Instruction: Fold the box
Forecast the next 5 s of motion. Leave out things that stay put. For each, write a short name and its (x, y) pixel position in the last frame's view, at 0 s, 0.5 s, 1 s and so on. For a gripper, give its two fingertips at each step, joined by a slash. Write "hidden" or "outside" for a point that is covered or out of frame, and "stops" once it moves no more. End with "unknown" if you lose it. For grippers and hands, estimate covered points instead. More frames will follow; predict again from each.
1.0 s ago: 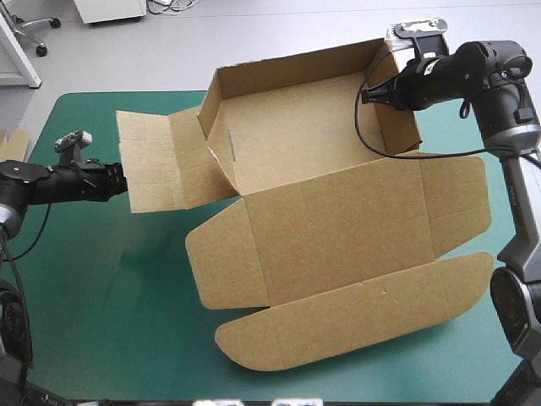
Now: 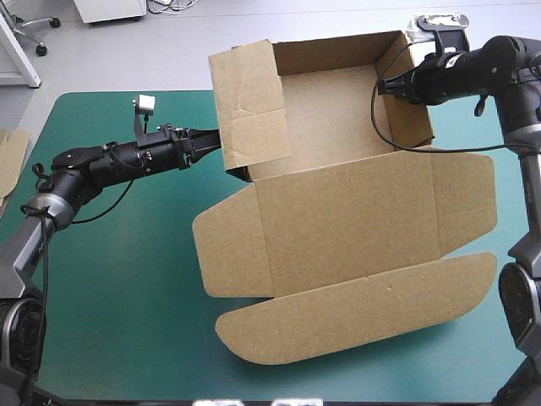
brown cardboard box: (341, 201) (342, 202) (343, 207) (342, 213) (337, 217) (326, 219) (316, 221) (306, 226) (297, 233) (287, 240) (283, 243)
left gripper: (234, 134)/(234, 139) (239, 118)/(239, 123) (242, 114)/(243, 120) (246, 120)/(246, 127) (249, 128)/(247, 134) (249, 136)/(243, 140) (250, 144)/(240, 147) (245, 151)/(234, 153) (237, 159)/(227, 161) (229, 167)/(220, 168) (227, 171)/(218, 171)
right gripper: (395, 96)/(403, 95) (395, 97)/(403, 95) (394, 104)/(402, 102) (394, 109)/(403, 107) (392, 114)/(400, 112) (384, 118)/(392, 117) (377, 123)/(385, 122) (370, 133)/(377, 132) (362, 145)/(370, 145) (354, 158)/(362, 158) (350, 164)/(358, 164)

